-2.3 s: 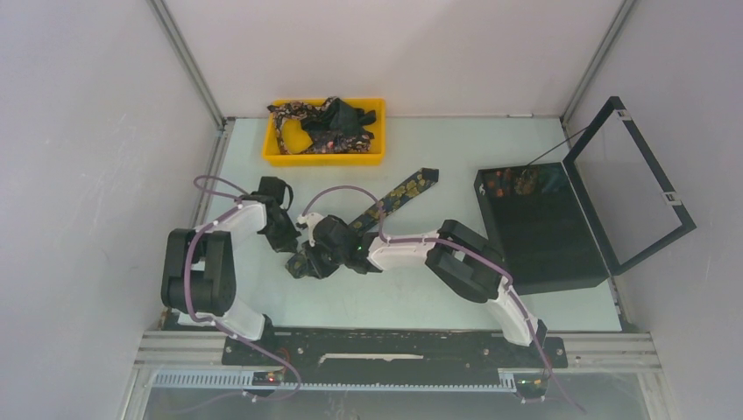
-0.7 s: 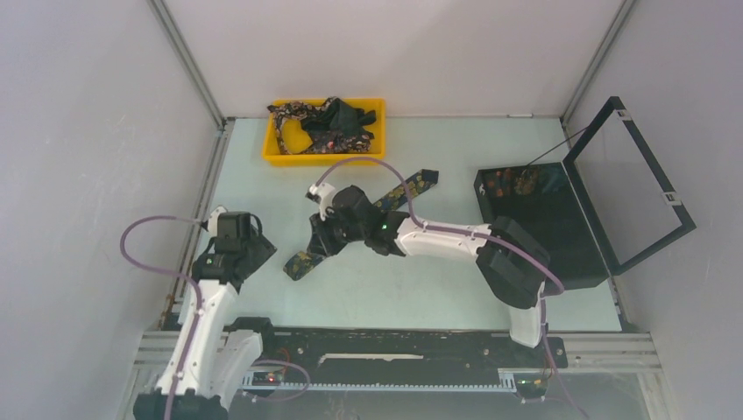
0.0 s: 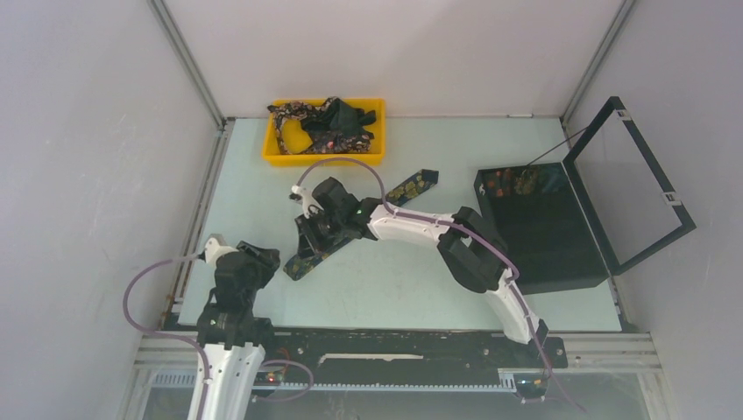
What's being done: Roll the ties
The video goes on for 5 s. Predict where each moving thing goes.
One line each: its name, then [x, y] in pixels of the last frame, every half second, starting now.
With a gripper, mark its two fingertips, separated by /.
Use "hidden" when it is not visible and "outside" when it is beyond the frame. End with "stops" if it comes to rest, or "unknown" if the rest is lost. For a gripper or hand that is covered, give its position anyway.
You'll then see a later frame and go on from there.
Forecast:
robot's left gripper: [267, 261]/[275, 250] [269, 260]/[277, 251] [272, 259]/[279, 251] [276, 265]/[287, 254] [281, 276]/[293, 259] [288, 275]/[295, 262] [291, 272]/[297, 261] [295, 266]/[296, 263] [286, 261]/[288, 258] [285, 264]/[287, 262] [283, 268]/[286, 265]

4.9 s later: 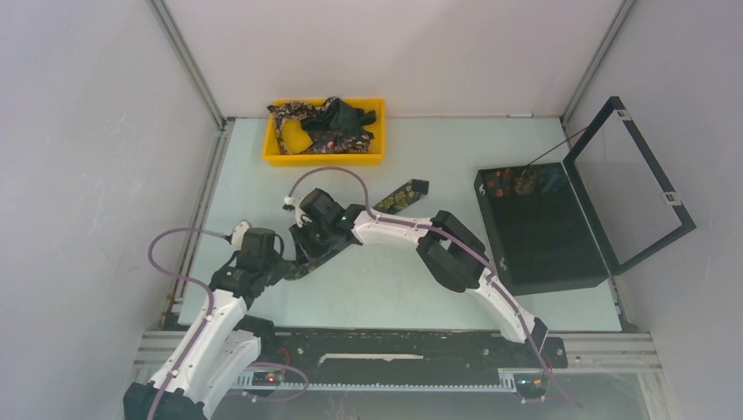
robot's left gripper: [284, 267]/[287, 264] [282, 264]/[285, 262] [288, 266]/[291, 264] [292, 263]/[296, 262] [289, 262]/[303, 255] [281, 253]/[302, 240] [249, 260]/[266, 241] [237, 266]/[252, 246] [240, 267]/[254, 248] [247, 265]/[262, 247] [269, 271]/[287, 255]
robot's right gripper: [298, 264]/[301, 262] [292, 267]/[294, 265] [296, 272]/[298, 271] [314, 266]/[316, 265] [329, 255]/[331, 254] [327, 254]/[329, 253] [291, 249]/[293, 248] [284, 266]/[287, 265] [291, 266]/[293, 264] [299, 264]/[301, 263] [305, 256]/[307, 255]

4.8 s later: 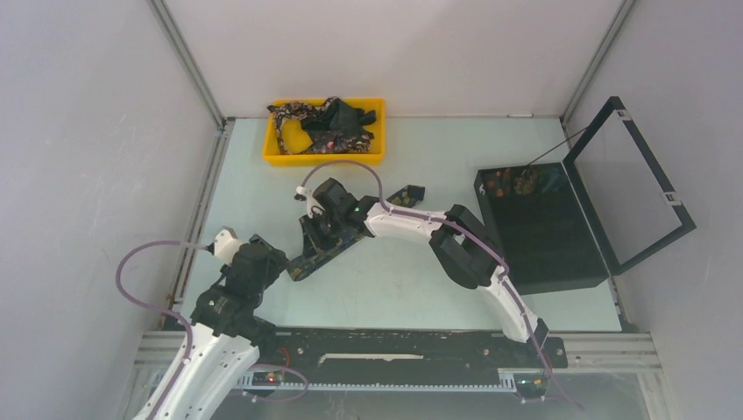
dark tie with gold floral pattern: [354, 233] [355, 233] [356, 233] [358, 232] [358, 232] [358, 232] [358, 232] [359, 239] [360, 247] [361, 252] [361, 253]
robot's left gripper: [264, 269]/[281, 252] [274, 272]/[292, 257] [283, 275]/[300, 261] [291, 275]/[306, 263] [299, 268]/[308, 261] [301, 264]/[305, 261] [300, 266]/[304, 262] stops
robot's right gripper: [304, 258]/[306, 257] [307, 258]/[309, 256] [310, 259]/[312, 258] [313, 258]/[315, 257] [314, 258]/[316, 257] [315, 243]/[317, 242] [329, 237]/[331, 237] [345, 241]/[348, 240] [322, 251]/[325, 250] [311, 264]/[313, 263] [306, 266]/[308, 265]

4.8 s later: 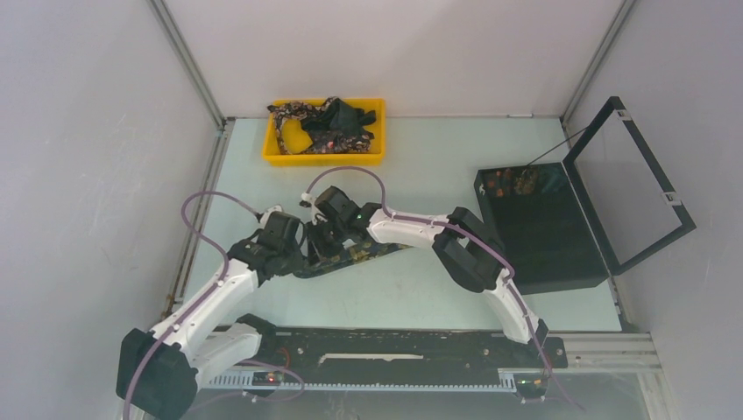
robot's left gripper: [296, 264]/[302, 262] [294, 267]/[300, 265] [296, 267]/[302, 266] [302, 266]/[308, 266] [309, 266]/[315, 266] [314, 263]/[327, 264] [310, 257]/[334, 254] [283, 257]/[308, 248] [277, 265]/[296, 253] [280, 266]/[296, 255] [285, 270]/[301, 260]
robot's right gripper: [309, 265]/[311, 264] [307, 268]/[309, 267] [344, 244]/[347, 243] [367, 226]/[370, 226] [371, 226]/[374, 225] [371, 224]/[374, 224] [368, 223]/[370, 222] [336, 232]/[338, 231] [309, 252]/[312, 251] [313, 259]/[315, 258] [319, 264]/[321, 263]

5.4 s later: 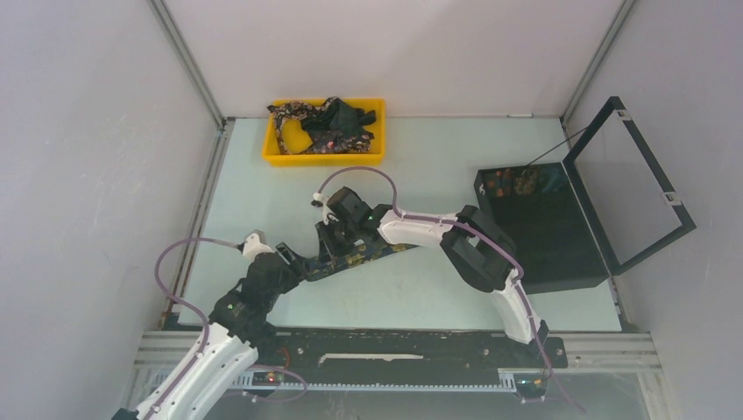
dark tie with gold floral pattern: [367, 252] [367, 252] [367, 252] [367, 252] [366, 253] [365, 254] [365, 254] [364, 255] [362, 258] [360, 262] [359, 265]
robot's left gripper: [292, 271]/[308, 260] [297, 274]/[311, 263] [303, 273]/[315, 263] [307, 270]/[317, 262] [312, 265]/[316, 261] [310, 266]/[314, 263] [309, 268]/[314, 265] [308, 267]/[312, 264] stops
robot's right gripper: [320, 263]/[322, 262] [321, 263]/[323, 262] [321, 262]/[323, 262] [322, 262]/[324, 261] [324, 259]/[326, 259] [364, 245]/[367, 244] [373, 247]/[376, 247] [373, 245]/[376, 244] [353, 249]/[356, 249] [321, 265]/[323, 265] [320, 272]/[322, 271]

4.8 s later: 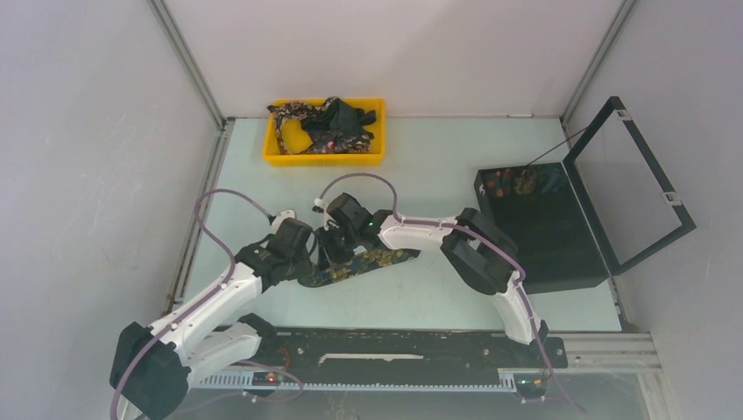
robot's left gripper: [302, 268]/[309, 266] [306, 269]/[312, 268] [310, 267]/[316, 268] [319, 266]/[325, 268] [323, 267]/[335, 271] [324, 262]/[348, 266] [319, 258]/[347, 260] [311, 248]/[342, 247] [292, 258]/[321, 252] [282, 271]/[306, 260] [278, 278]/[300, 266]
robot's right gripper: [318, 271]/[320, 270] [345, 259]/[347, 259] [373, 241]/[375, 241] [385, 238]/[387, 238] [391, 242]/[393, 242] [393, 251]/[395, 251] [398, 268]/[400, 268] [396, 262]/[398, 262] [387, 244]/[389, 244] [347, 246]/[350, 244] [311, 265]/[314, 263]

